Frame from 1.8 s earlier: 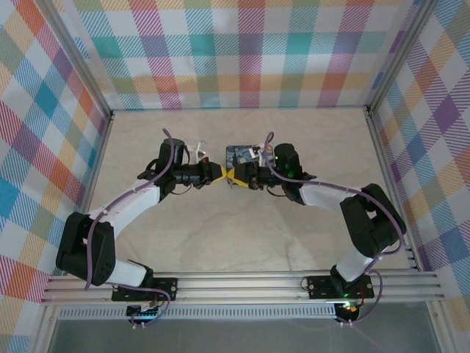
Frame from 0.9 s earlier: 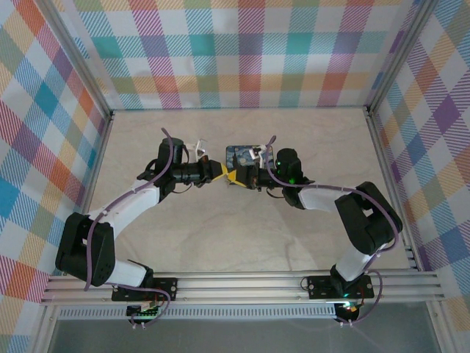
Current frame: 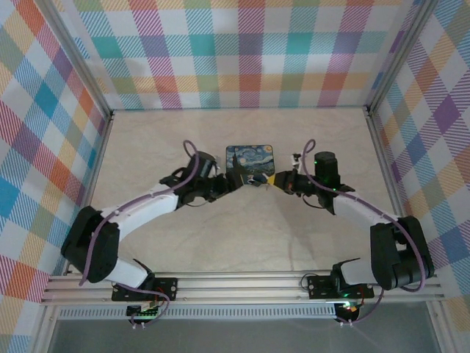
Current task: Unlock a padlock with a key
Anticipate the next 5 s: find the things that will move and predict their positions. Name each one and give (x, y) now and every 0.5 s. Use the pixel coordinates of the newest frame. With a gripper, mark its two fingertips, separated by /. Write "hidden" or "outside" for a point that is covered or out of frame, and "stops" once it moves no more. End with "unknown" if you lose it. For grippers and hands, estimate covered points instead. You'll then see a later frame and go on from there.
Starry Night tin box: (250, 164) (250, 164) (250, 163) (250, 163) (251, 163) (251, 162) (251, 159) (251, 157) (253, 156) (253, 155) (248, 154)
small black padlock: (256, 182) hidden hidden (261, 187) (257, 187) (255, 182) (258, 179) (258, 179) (258, 180) (258, 176) (255, 166)
silver keys on a ring: (267, 181) (281, 191) (281, 192) (281, 192) (281, 191) (282, 192) (282, 192) (282, 193) (283, 194) (281, 193) (275, 189)
robot's left gripper: (226, 189)/(242, 184) (250, 194)/(264, 187) (256, 185)/(265, 180) (258, 183)/(262, 182) (243, 188)/(256, 185) (243, 183)/(259, 179) (249, 176)/(262, 173) (254, 176)/(262, 174) (260, 176)/(262, 175) (261, 175)/(262, 174) (254, 165)/(254, 164)
robot's right gripper: (270, 177)/(270, 177) (284, 189)/(284, 189) (286, 189)/(286, 189) (285, 189)/(285, 189) (286, 189)/(286, 189) (286, 190)/(286, 190) (286, 190)/(286, 190) (286, 191)/(286, 191) (286, 192)/(286, 192) (285, 194)/(285, 194) (279, 188)/(279, 188)

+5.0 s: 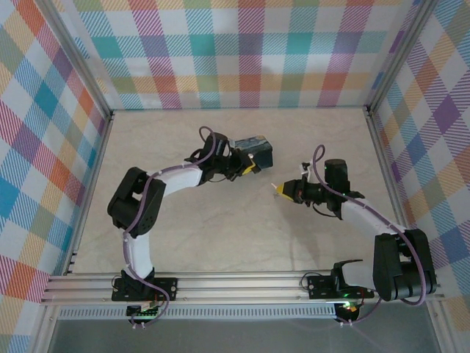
Starry Night tin box: (248, 154) (249, 165) stops
small black padlock: (255, 166) (251, 164) (247, 162) (243, 160) (240, 159) hidden hidden hidden hidden (251, 164) (248, 162)
silver keys on a ring: (275, 189) (265, 180) (262, 178) (260, 178) (261, 180) (264, 186) stops
robot's left gripper: (254, 165)/(254, 164) (249, 160)/(249, 160) (247, 163)/(248, 162) (233, 168)/(241, 161) (234, 153)/(246, 150) (238, 159)/(252, 163) (231, 155)/(245, 161) (233, 156)/(248, 163) (239, 162)/(253, 167) (238, 160)/(253, 166) (240, 160)/(249, 163)
robot's right gripper: (279, 187)/(279, 187) (267, 176)/(267, 176) (263, 177)/(263, 177) (264, 177)/(264, 177) (265, 176)/(265, 176) (268, 182)/(268, 182) stops

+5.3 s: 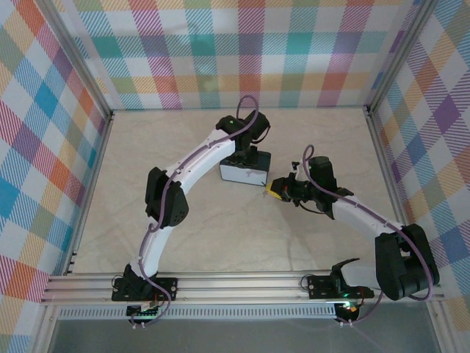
Starry Night tin box: (245, 167) (243, 171) (241, 175) stops
silver keys on a ring: (265, 188) (268, 191) (270, 194) (271, 196) (270, 196) (267, 196) stops
robot's left gripper: (240, 162)/(246, 163) (237, 175)/(246, 172) (235, 162)/(251, 164) (228, 157)/(230, 173) (246, 161)/(240, 176) (249, 165)/(242, 178) (249, 169)/(242, 181) (252, 173)/(245, 184) (251, 172)/(243, 185) (248, 171)/(241, 183) (246, 172)/(241, 179)
robot's right gripper: (269, 185)/(269, 185) (270, 186)/(270, 186) (275, 191)/(275, 191) (274, 189)/(274, 189) (273, 192)/(273, 192) (271, 192)/(271, 192) stops

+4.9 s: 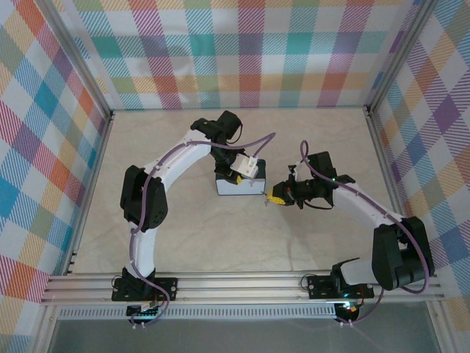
Starry Night tin box: (241, 177) (244, 178) (248, 180) stops
small black padlock: (245, 177) (251, 178) (266, 181) (258, 177) (258, 177) (260, 177) stops
silver keys on a ring: (265, 197) (266, 196) (271, 194) (271, 194) (271, 194) (270, 194) (271, 190) stops
robot's left gripper: (247, 170)/(240, 180) (253, 174)/(248, 181) (268, 173)/(262, 185) (259, 163)/(252, 178) (260, 167)/(254, 180) (260, 173)/(257, 179) (260, 174)/(254, 185) (262, 177)/(257, 186) (260, 178)/(257, 183) (262, 174)/(255, 186) (262, 169)/(255, 183)
robot's right gripper: (270, 194)/(270, 194) (269, 193)/(269, 193) (275, 189)/(275, 189) (276, 192)/(276, 192) (275, 191)/(275, 191) (275, 192)/(275, 192) (275, 188)/(275, 188) stops

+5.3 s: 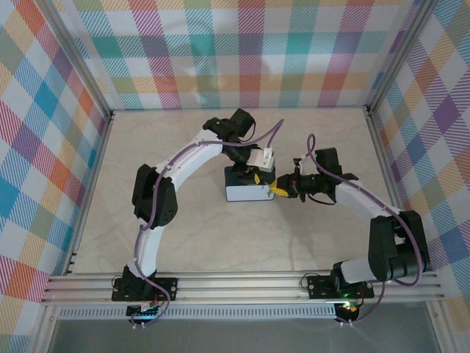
robot's left gripper: (264, 166)/(258, 181) (261, 173)/(257, 181) (260, 176)/(257, 182) (256, 178)/(253, 184) (257, 177)/(255, 182) (258, 172)/(253, 184) (258, 172)/(251, 185) (262, 176)/(254, 189) (262, 180)/(254, 191) (262, 180)/(258, 186) (261, 179)/(258, 185)

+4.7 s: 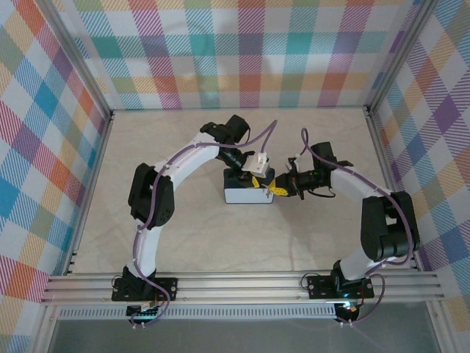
Starry Night tin box: (249, 185) (249, 185) (249, 185) (249, 185) (246, 185) (241, 184) (238, 183) (236, 183) (233, 183) (230, 182) (228, 181)
small black padlock: (261, 181) (260, 180) (260, 180) (259, 180) (257, 179) (253, 178) (249, 177) (248, 176) (245, 175) (242, 174) (240, 172)
silver keys on a ring: (267, 189) (268, 188) (267, 188) (264, 188) (263, 186) (258, 184) (254, 183) (253, 182) (250, 181) (248, 179) (245, 177)
robot's left gripper: (262, 179)/(258, 186) (261, 179)/(258, 185) (261, 179)/(258, 185) (260, 179)/(257, 185) (259, 178)/(256, 184) (255, 177)/(252, 183) (251, 177)/(249, 183) (251, 176)/(249, 182) (246, 174)/(244, 180) (244, 173)/(243, 179) (242, 171)/(240, 177)
robot's right gripper: (271, 187)/(271, 187) (271, 185)/(271, 185) (270, 185)/(270, 185) (268, 186)/(268, 186) (265, 183)/(265, 183) (259, 181)/(259, 181) (256, 179)/(256, 179) (255, 177)/(255, 177) (249, 175)/(249, 175) (248, 173)/(248, 173) (245, 169)/(245, 169)

